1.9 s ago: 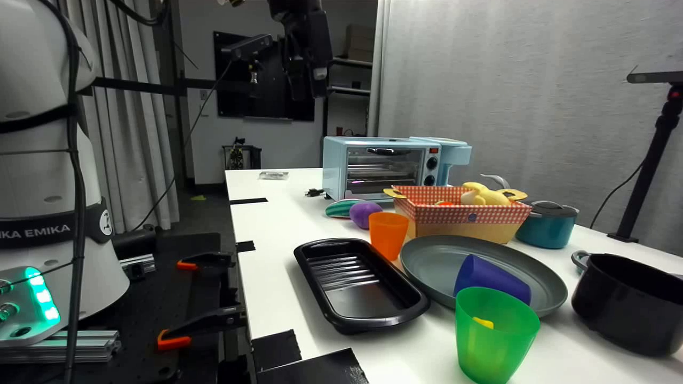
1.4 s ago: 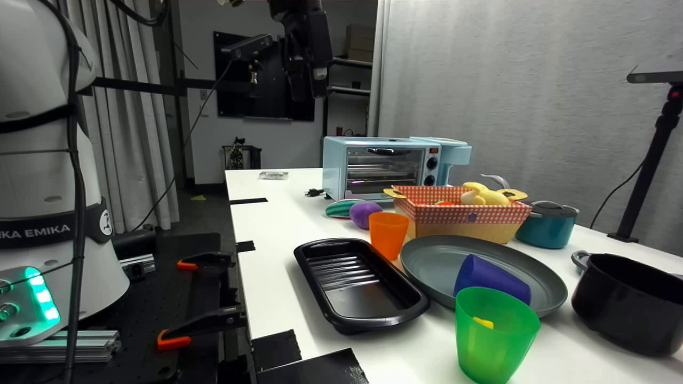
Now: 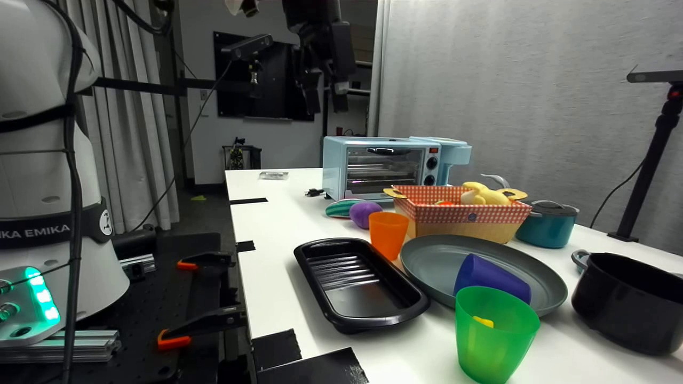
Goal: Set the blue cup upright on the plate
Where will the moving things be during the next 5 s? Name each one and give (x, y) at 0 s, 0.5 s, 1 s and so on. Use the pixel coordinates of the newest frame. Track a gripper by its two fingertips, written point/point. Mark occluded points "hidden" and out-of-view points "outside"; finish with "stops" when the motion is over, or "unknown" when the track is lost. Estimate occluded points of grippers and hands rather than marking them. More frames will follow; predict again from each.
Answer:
gripper: (341, 112)/(316, 114) (400, 181)/(360, 171) (403, 180)/(363, 170) (401, 181)/(361, 171) (418, 181)/(377, 175) (441, 217)/(391, 212) (472, 222)/(411, 227) (484, 228)/(423, 237) (500, 246)/(440, 255) (518, 268)/(467, 275) (510, 291)/(493, 293)

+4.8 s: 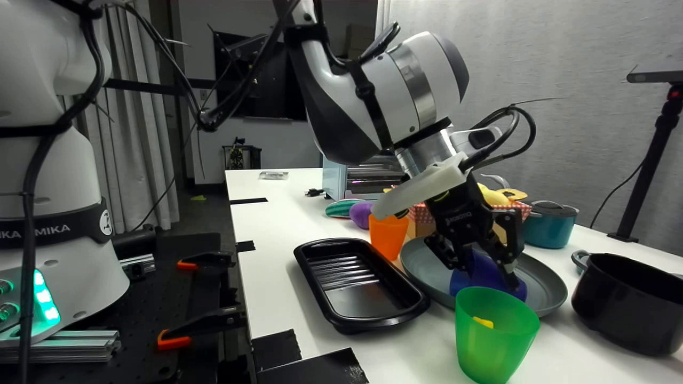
blue cup: (487, 283) (486, 277) (449, 257) (424, 231) (428, 213) (426, 204) (429, 203) (427, 201) (428, 200) (428, 202) (433, 216)
gripper: (511, 287)/(482, 290) (513, 282)/(507, 282) (472, 268)/(468, 268) (437, 245)/(434, 243) (443, 224)/(441, 223) (437, 217)/(435, 216) (438, 216)/(437, 214) (436, 214)/(435, 213) (437, 213)/(435, 212) (437, 213)/(435, 212) (437, 230)/(435, 229)

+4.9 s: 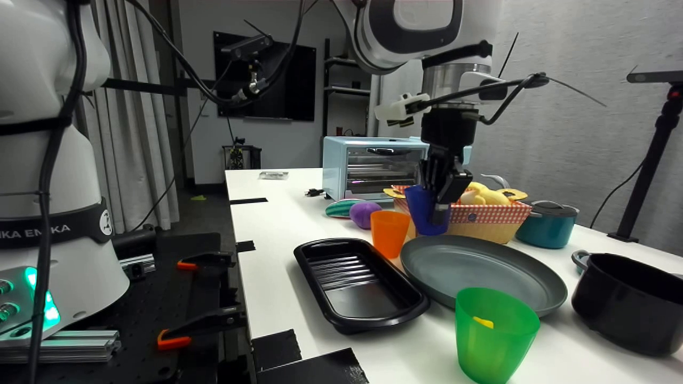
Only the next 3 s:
blue cup: (428, 210) (447, 233) (454, 246) (460, 258) stops
gripper: (436, 224)/(434, 223) (454, 248)/(452, 246) (463, 275)/(461, 273) (486, 277)/(468, 260) (503, 260)/(474, 238) (509, 225)/(478, 211) (487, 188)/(458, 180)

